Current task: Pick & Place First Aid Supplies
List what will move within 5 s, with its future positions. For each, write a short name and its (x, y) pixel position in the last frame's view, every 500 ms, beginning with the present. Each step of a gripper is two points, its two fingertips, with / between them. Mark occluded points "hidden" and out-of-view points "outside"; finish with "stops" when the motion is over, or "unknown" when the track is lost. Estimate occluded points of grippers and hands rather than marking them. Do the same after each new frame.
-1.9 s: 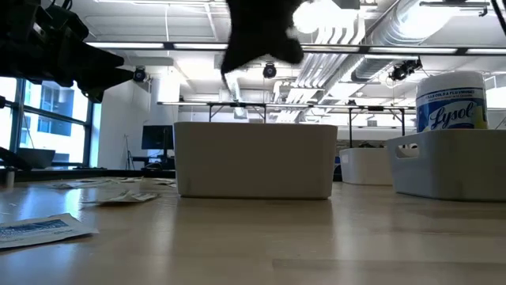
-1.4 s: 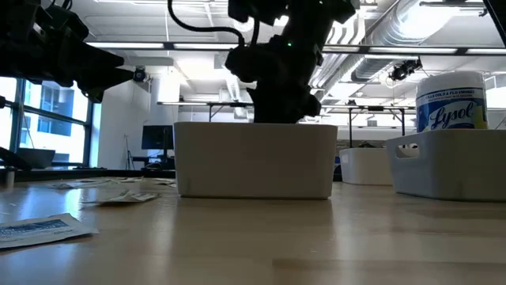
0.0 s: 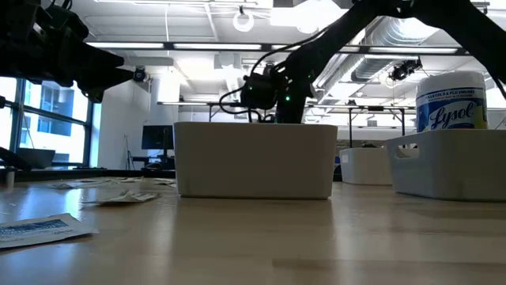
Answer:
robot's right gripper: (271, 176)/(285, 175) (277, 179)/(285, 179) (280, 180)/(280, 179) (273, 160)/(273, 160) (267, 151)/(268, 151) (271, 169)/(280, 169) (275, 180)/(283, 182) (284, 184)/(284, 184) (285, 162)/(285, 162) (302, 166)/(302, 166) (302, 175)/(306, 175)

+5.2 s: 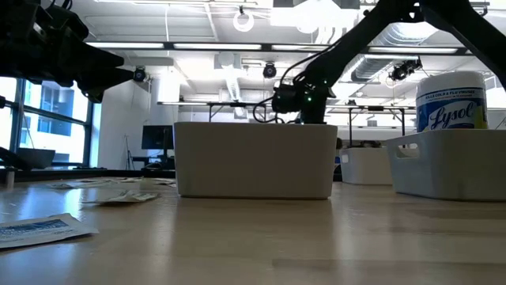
robot's right gripper: (300, 175)/(306, 174) (298, 182)/(304, 181) (301, 183)/(302, 183) (299, 171)/(301, 171) (307, 176)/(313, 175) (309, 183)/(313, 182) (312, 184)/(312, 184) (303, 177)/(303, 177) (308, 177)/(313, 177) (309, 179)/(314, 179) (310, 181)/(315, 181)

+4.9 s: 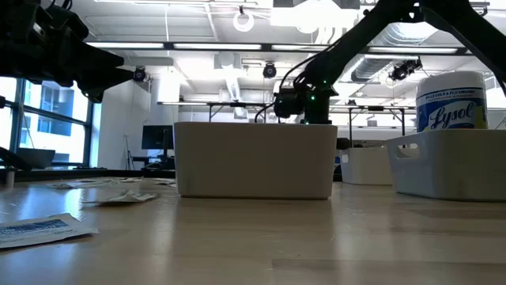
small gray rectangular packet: hidden hidden hidden hidden hidden hidden (332, 105) (355, 101) (380, 90) (402, 98) (421, 123)
robot's right gripper: (310, 181)/(314, 181) (317, 181)/(320, 180) (309, 175)/(313, 175) (310, 184)/(313, 183) (312, 186)/(314, 185) (311, 179)/(312, 179) (319, 121)/(319, 121) (351, 85)/(351, 85) (382, 94)/(382, 94) (398, 85)/(398, 85) (416, 136)/(416, 136)

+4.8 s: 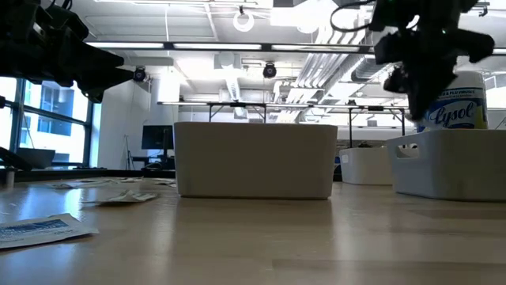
small white sachet: hidden hidden hidden hidden hidden hidden hidden hidden hidden (345, 123) (361, 142)
robot's right gripper: (414, 120)/(414, 120) (416, 142)/(415, 142) (405, 109)/(401, 110) (309, 128)/(310, 126) (291, 171)/(296, 168) (298, 185)/(304, 183) (310, 195)/(312, 194) (303, 147)/(303, 147) (313, 109)/(313, 109) (334, 122)/(334, 122) (359, 143)/(359, 143)

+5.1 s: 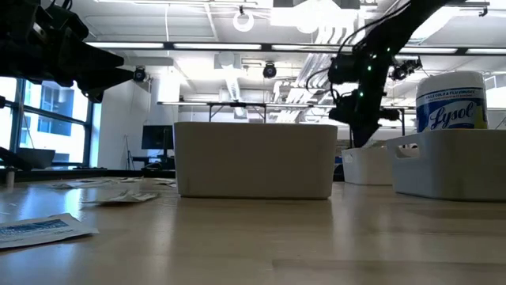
robot's right gripper: (358, 149)/(358, 149) (369, 168)/(369, 168) (366, 167)/(369, 166) (324, 120)/(328, 119) (272, 146)/(275, 146) (278, 173)/(278, 174) (284, 184)/(284, 183) (294, 193)/(294, 192) (295, 181)/(295, 181) (294, 167)/(294, 167) (285, 174)/(286, 174)

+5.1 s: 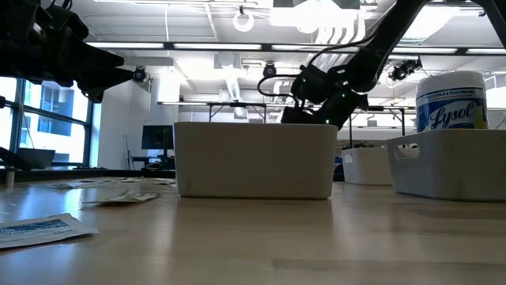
robot's right gripper: (284, 176)/(284, 175) (291, 188)/(291, 187) (294, 186)/(294, 186) (290, 158)/(290, 158) (299, 184)/(300, 183) (309, 192)/(309, 192) (307, 175)/(307, 175) (304, 155)/(304, 155) (299, 174)/(301, 173) (307, 188)/(307, 187) (318, 191)/(318, 191)

